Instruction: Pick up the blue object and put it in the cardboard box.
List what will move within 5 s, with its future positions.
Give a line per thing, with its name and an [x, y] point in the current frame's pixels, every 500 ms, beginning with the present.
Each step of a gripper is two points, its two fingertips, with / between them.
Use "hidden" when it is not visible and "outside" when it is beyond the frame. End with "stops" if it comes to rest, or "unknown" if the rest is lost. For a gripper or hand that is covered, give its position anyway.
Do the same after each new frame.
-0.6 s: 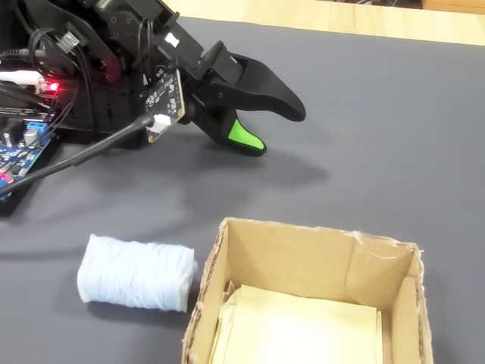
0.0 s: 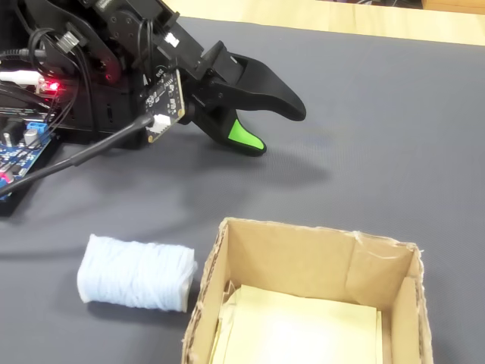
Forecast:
light blue yarn spool: [136, 274] [136, 274] [136, 274] [136, 274] [136, 274] [136, 274] [136, 274] [136, 274] [136, 274] [139, 270] [143, 263]
black robot gripper: [302, 116]/[263, 150] [302, 116]/[263, 150] [302, 116]/[263, 150] [302, 116]/[263, 150] [302, 116]/[263, 150] [303, 116]/[263, 150] [297, 125]/[268, 157] [256, 155]/[239, 171] [196, 193]/[186, 185] [167, 224]/[162, 207] [160, 250]/[157, 233]

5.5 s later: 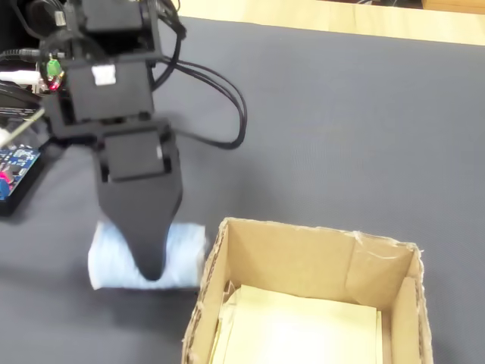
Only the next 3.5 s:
light blue yarn spool: [148, 256] [171, 206] [212, 262] [254, 319] [290, 361] [296, 350] stops
black robot gripper: [152, 277]/[152, 259] [179, 208]/[174, 210] [229, 210]/[215, 222] [279, 212]/[256, 234] [327, 194]/[296, 228] [353, 111]/[318, 160] [331, 96]/[293, 137] [307, 108]/[268, 145]

